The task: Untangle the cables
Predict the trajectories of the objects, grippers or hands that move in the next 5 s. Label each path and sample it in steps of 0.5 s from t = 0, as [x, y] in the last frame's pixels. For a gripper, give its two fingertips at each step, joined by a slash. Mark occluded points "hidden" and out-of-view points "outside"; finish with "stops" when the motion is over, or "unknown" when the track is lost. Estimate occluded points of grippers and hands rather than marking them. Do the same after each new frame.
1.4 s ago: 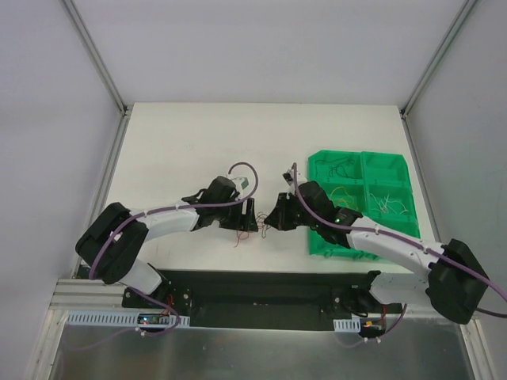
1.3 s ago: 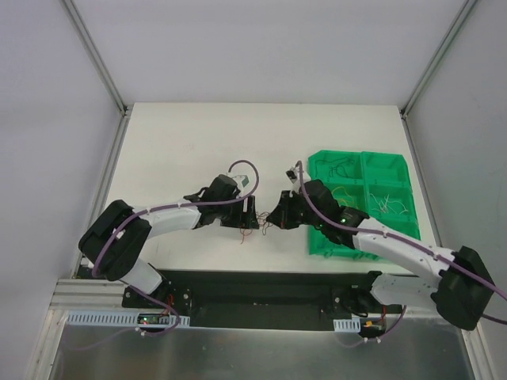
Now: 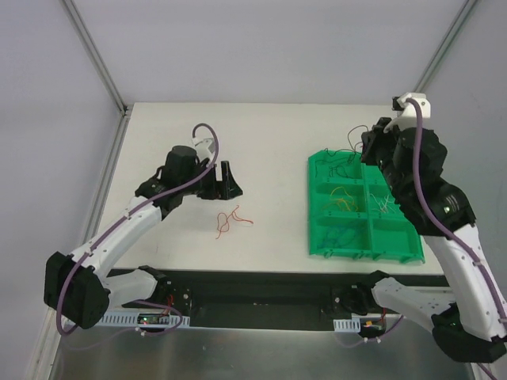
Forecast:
black cable: [353, 148] [347, 154] [342, 161] [352, 167] [365, 177] [381, 207] [389, 240] stops
robot's left gripper: [223, 190]/[242, 192] [221, 159]/[241, 168] [221, 170]/[241, 182] [217, 176]/[239, 185] [214, 168]/[238, 174] [215, 155]/[240, 160] [215, 151]/[240, 158] [211, 153]/[235, 161] [202, 160]/[227, 169] [189, 165]/[215, 173] [181, 168]/[208, 178]
robot's right gripper: [365, 133]/[365, 133] [359, 139]/[359, 139] [347, 149]/[347, 149] [366, 137]/[366, 137] [374, 165]/[374, 165] [407, 205]/[407, 205] [393, 229]/[393, 229] [398, 230]/[399, 232] [384, 209]/[404, 225] [281, 177]/[302, 173] [241, 208]/[253, 198]

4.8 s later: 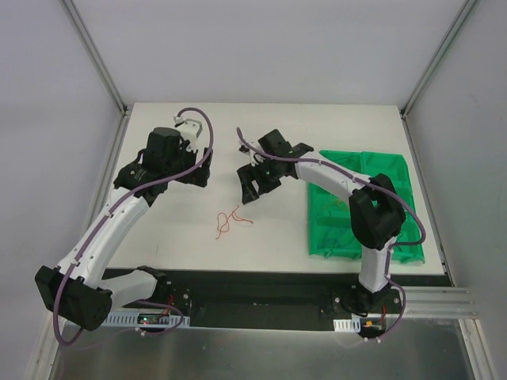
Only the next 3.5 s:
red cable: [231, 221] [231, 221] [247, 209] [316, 173] [378, 171] [384, 169] stops
robot's left gripper: [182, 165]/[209, 174] [180, 171]/[207, 180] [179, 170]/[205, 180] [181, 170]/[208, 179] [184, 169]/[210, 179] [184, 163]/[210, 173] [185, 154]/[211, 164] [201, 158]/[227, 161]
robot's right gripper: [245, 202]/[259, 193] [234, 223]/[245, 213] [250, 210]/[250, 210] [322, 153]/[322, 153] [381, 165]/[381, 165] [388, 165]/[388, 165] [375, 149]/[394, 151] [303, 162]/[325, 158]

